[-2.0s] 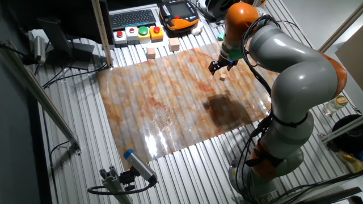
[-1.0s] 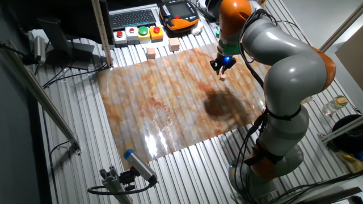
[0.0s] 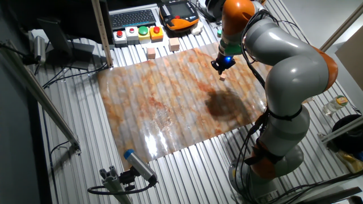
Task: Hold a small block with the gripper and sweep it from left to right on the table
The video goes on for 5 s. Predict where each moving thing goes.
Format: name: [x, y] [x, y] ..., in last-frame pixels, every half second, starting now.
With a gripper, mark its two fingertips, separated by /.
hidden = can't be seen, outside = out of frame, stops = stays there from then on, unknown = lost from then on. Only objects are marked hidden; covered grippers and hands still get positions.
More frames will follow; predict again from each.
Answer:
gripper: [219, 73]/[219, 73] [219, 73]/[219, 73] [219, 73]/[219, 73] [219, 73]/[219, 73] [219, 73]/[219, 73] [219, 73]/[219, 73] [218, 73]/[220, 73] [218, 70]/[225, 70] [222, 67]/[230, 67] [224, 67]/[229, 67] [226, 67]/[227, 67]

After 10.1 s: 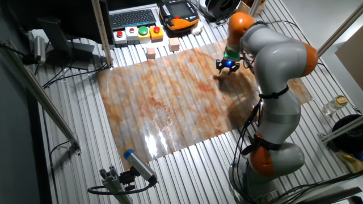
gripper: [219, 72]/[227, 73] [219, 73]/[226, 74] [218, 75]/[225, 76] [218, 75]/[225, 76] [218, 75]/[225, 76] [219, 75]/[223, 76] [219, 75]/[223, 76] [219, 76]/[223, 76] stops

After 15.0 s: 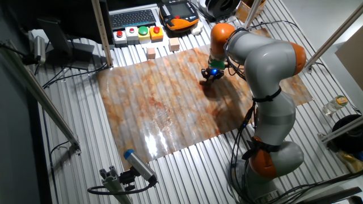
small wooden block: [210, 80] [209, 80] [208, 80] [207, 80] [206, 81] [205, 81] [204, 82] [203, 82] [202, 82] stops
gripper: [207, 80]/[211, 81] [205, 80]/[210, 81] [204, 81]/[209, 81] [203, 81]/[208, 82] [202, 81]/[207, 82] [201, 81]/[206, 82] [201, 81]/[205, 82] [200, 82]/[204, 82] [199, 82]/[203, 83] stops

